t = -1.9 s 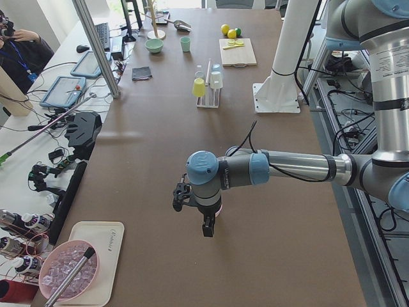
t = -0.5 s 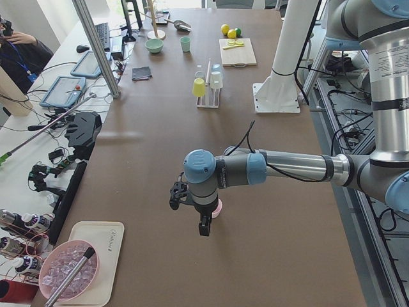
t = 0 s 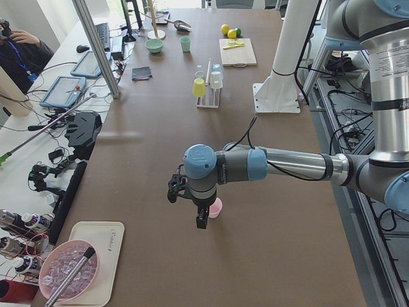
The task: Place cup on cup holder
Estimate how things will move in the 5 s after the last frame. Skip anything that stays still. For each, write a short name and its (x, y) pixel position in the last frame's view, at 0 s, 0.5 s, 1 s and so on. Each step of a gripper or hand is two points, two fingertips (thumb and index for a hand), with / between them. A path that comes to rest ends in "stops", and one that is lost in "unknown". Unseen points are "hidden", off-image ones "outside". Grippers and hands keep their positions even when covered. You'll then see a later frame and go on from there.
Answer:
human hand on the right: (13, 38)/(10, 33) (21, 43)/(19, 42) (30, 49)/(28, 51) (34, 51)/(32, 56) (33, 52)/(32, 56) (32, 53)/(31, 58) (32, 54)/(31, 59) (33, 54)/(32, 60) stops
robot's left gripper: (203, 223)/(207, 199) (197, 220)/(202, 197) (190, 214)/(197, 191) (181, 204)/(191, 185) (179, 198)/(193, 185) (181, 193)/(198, 185) (176, 186)/(195, 185) (177, 184)/(198, 186) (185, 184)/(205, 185) (195, 188)/(215, 187) (199, 191)/(219, 190)
robot's right gripper: (209, 8)/(206, 4) (202, 14)/(199, 9) (197, 21)/(194, 16) (189, 29)/(185, 24) (185, 35)/(180, 29) (182, 40)/(176, 34) (185, 42)/(179, 36) (187, 42)/(179, 36) (188, 44)/(181, 39) stops

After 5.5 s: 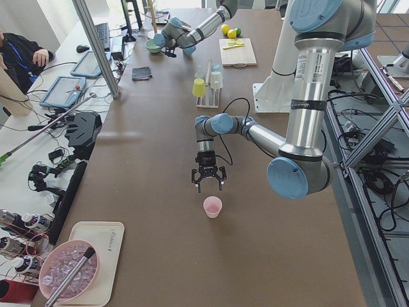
pink cup: (213, 207) (213, 207) (213, 207) (213, 207) (213, 207) (214, 208) (215, 209) (216, 210) (217, 214) (205, 202) (190, 184)
green cup: hidden hidden hidden hidden hidden hidden hidden hidden (180, 40) (174, 45) (167, 50)
human hand on the right: (35, 56)/(33, 61) (35, 56)/(33, 61) (34, 56)/(33, 61) (34, 56)/(33, 61) (34, 56)/(32, 61) (33, 56)/(32, 61) (32, 56)/(31, 62) (31, 56)/(29, 62) (29, 57)/(27, 63) (17, 54)/(14, 60) (5, 51)/(1, 56)
robot's left gripper: (201, 194)/(220, 192) (203, 201)/(223, 198) (204, 202)/(224, 199) (203, 202)/(223, 199) (204, 206)/(224, 203) (204, 211)/(224, 208) (204, 213)/(223, 211) (206, 218)/(226, 216) (208, 222)/(227, 220) (206, 215)/(222, 214) (178, 189)/(194, 189)
robot's right gripper: (189, 45)/(179, 42) (190, 45)/(180, 43) (191, 44)/(181, 43) (192, 45)/(181, 43) (192, 44)/(182, 43) (192, 44)/(182, 43) (191, 44)/(183, 43) (189, 41)/(181, 40) (184, 39)/(176, 38) (177, 46)/(169, 44) (174, 54)/(167, 52)

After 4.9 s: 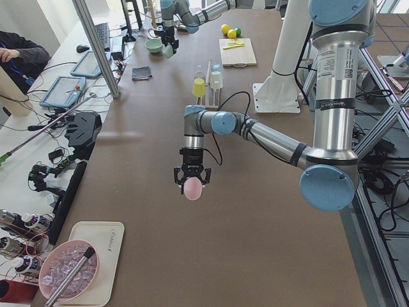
pink cup: (193, 189) (175, 162) (167, 146) (166, 137) (168, 127) (170, 118) (176, 102) (186, 85) (197, 71) (211, 61) (214, 61)
green cup: (168, 51) (164, 47) (163, 43) (165, 41) (173, 45) (180, 50) hidden hidden hidden (200, 61) (200, 61)
robot's left gripper: (183, 195)/(200, 195) (161, 163)/(177, 165) (157, 147)/(173, 150) (155, 141)/(170, 143) (156, 132)/(171, 134) (159, 117)/(173, 118) (166, 101)/(179, 102) (178, 83)/(191, 83) (191, 69)/(203, 69) (205, 60)/(217, 60) (209, 66)/(220, 64)
robot's right gripper: (175, 54)/(168, 52) (170, 52)/(163, 49) (167, 45)/(160, 44) (170, 43)/(162, 43) (179, 51)/(170, 51) (187, 55)/(177, 55) (194, 59)/(184, 58) (199, 63)/(189, 61) (203, 65)/(192, 64) (206, 64)/(195, 63) (206, 64)/(196, 63)

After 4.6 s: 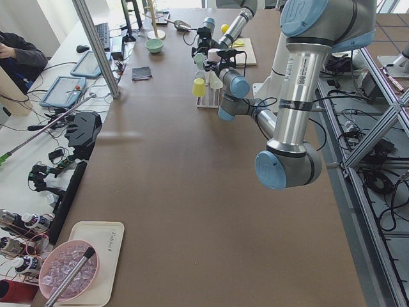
pink cup: (215, 59) (214, 63) (214, 66) (214, 67) (215, 69) (215, 75) (214, 82) (214, 88) hidden hidden hidden
green cup: (200, 61) (200, 60) (201, 60) (200, 65) (200, 69) stops
human hand on the right: (3, 46)/(0, 51) (3, 46)/(0, 50) (3, 46)/(0, 50) (3, 45)/(0, 49) (4, 45)/(0, 49) (4, 43)/(0, 45) (5, 41)/(0, 41) stops
robot's left gripper: (206, 60)/(218, 60) (209, 67)/(220, 66) (206, 68)/(217, 67) (209, 70)/(220, 69) (209, 72)/(219, 71) (209, 73)/(219, 71) (208, 73)/(221, 71) (207, 73)/(221, 71) (201, 73)/(216, 71) (183, 86)/(197, 84) (171, 110)/(184, 109)
robot's right gripper: (206, 64)/(195, 63) (206, 64)/(196, 62) (206, 62)/(195, 61) (208, 60)/(194, 59) (204, 54)/(191, 53) (198, 43)/(186, 42) (194, 36)/(185, 35) (192, 30)/(186, 28) (194, 21)/(194, 18) (201, 12)/(203, 7) (204, 5)/outside

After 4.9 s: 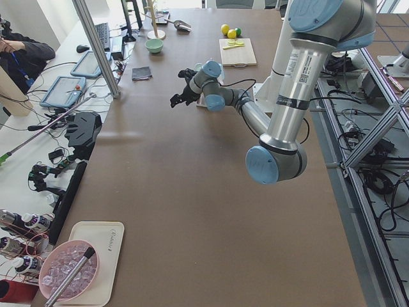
robot's left gripper: (172, 106)/(186, 104) (166, 127)/(178, 126) (160, 140)/(172, 135) (165, 165)/(172, 151) (179, 197)/(179, 177) (194, 206)/(191, 184) (203, 214)/(203, 192) (204, 226)/(208, 203) (202, 230)/(206, 206) (203, 233)/(207, 209) (203, 234)/(206, 209)

